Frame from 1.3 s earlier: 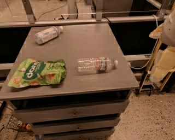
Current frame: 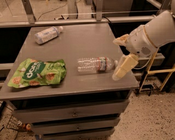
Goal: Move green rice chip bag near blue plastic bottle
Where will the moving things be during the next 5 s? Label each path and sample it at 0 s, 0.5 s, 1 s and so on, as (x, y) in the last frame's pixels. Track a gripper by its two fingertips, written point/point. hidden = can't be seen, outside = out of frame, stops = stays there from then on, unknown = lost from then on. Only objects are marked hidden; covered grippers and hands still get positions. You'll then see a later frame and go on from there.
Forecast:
green rice chip bag: (38, 73) (38, 73) (38, 73) (38, 73) (38, 73) (38, 73) (38, 73) (38, 72) (39, 70) (41, 63) (40, 51)
robot gripper: (115, 78)/(113, 41) (105, 78)/(103, 40) (86, 78)/(83, 40) (72, 85)/(70, 46) (60, 89)/(61, 51) (53, 89)/(56, 53) (49, 90)/(54, 55) (49, 85)/(54, 59) (49, 80)/(53, 62) (51, 68)/(54, 55) (51, 56)/(54, 43)

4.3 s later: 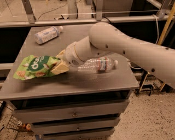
green rice chip bag: (41, 67) (40, 55) (46, 45) (56, 37) (67, 32) (70, 30) (68, 32) (67, 35) (68, 38) stops
robot gripper: (51, 72)/(54, 59) (51, 60)/(54, 47) (56, 50)/(59, 38) (65, 43)/(68, 32) (74, 37)/(78, 28) (77, 35)/(81, 27) (73, 37)/(78, 29) (72, 39)/(77, 32) (72, 41)/(77, 34) (71, 41)/(77, 33) (68, 46)/(77, 31)

